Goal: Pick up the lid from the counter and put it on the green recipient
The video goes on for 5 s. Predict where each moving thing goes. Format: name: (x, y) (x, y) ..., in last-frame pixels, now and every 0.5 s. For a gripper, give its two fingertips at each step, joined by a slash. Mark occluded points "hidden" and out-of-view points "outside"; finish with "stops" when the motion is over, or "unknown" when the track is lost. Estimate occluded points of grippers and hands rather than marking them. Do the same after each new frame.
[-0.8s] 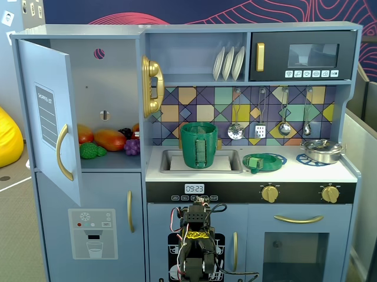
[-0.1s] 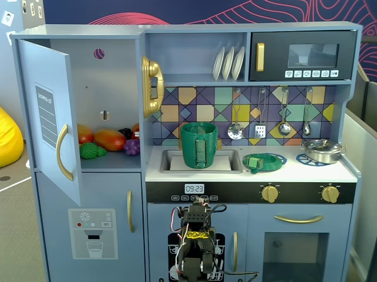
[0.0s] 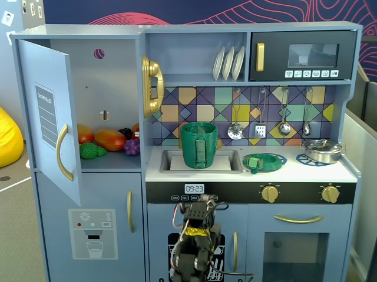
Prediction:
green lid: (262, 163) (262, 163) (262, 163) (262, 163) (262, 163) (261, 163) (257, 160) (255, 134) (219, 120) (203, 121) (199, 124)
black robot gripper: (204, 211)/(211, 212) (234, 161)/(251, 168) (242, 160)/(259, 164) (247, 161)/(263, 165) (249, 163)/(264, 167) (250, 162)/(262, 165) (247, 159)/(259, 161) (244, 133)/(256, 135) (211, 121)/(223, 122) (197, 122)/(208, 122) (194, 124)/(205, 125)

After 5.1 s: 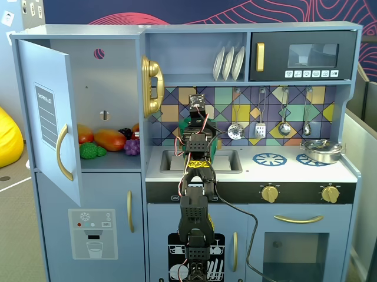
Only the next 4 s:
black robot gripper: (193, 125)/(204, 125) (194, 126)/(206, 126) (194, 126)/(208, 127) (194, 129)/(209, 130) (194, 147)/(209, 148) (196, 183)/(207, 183) (197, 212)/(206, 212) stops

